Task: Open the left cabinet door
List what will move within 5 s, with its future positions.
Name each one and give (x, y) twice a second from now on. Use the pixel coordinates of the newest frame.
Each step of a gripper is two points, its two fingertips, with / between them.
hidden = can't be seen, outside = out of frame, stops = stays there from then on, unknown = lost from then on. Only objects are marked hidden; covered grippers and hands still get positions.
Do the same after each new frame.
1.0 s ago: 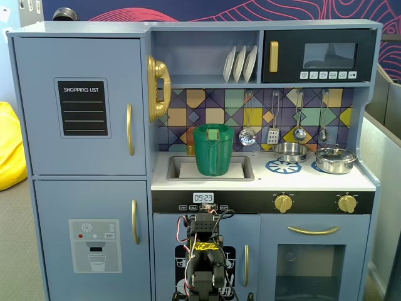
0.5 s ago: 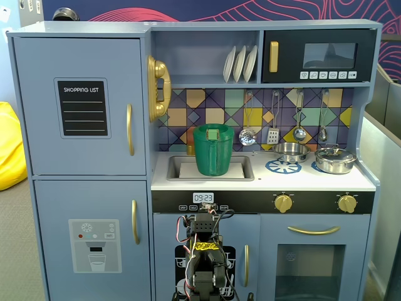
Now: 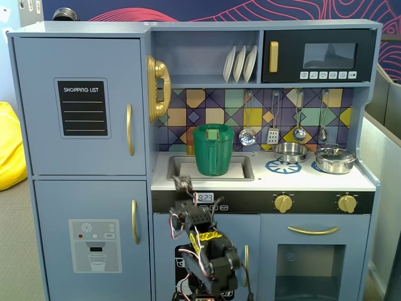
blue cabinet door with shopping list: (82, 107) (82, 107) (82, 107) (81, 108) (80, 109) (79, 110) (75, 112) (66, 115) (59, 118) stops
gripper: (181, 220)/(181, 220) (152, 164)/(152, 165) (139, 133)/(134, 135) (117, 134)/(114, 136) (115, 133)/(113, 134) (139, 127)/(136, 129) (145, 132)/(144, 133) (119, 144)/(115, 147) (122, 149)/(117, 152) (196, 195)/(194, 195) (208, 247)/(207, 247)

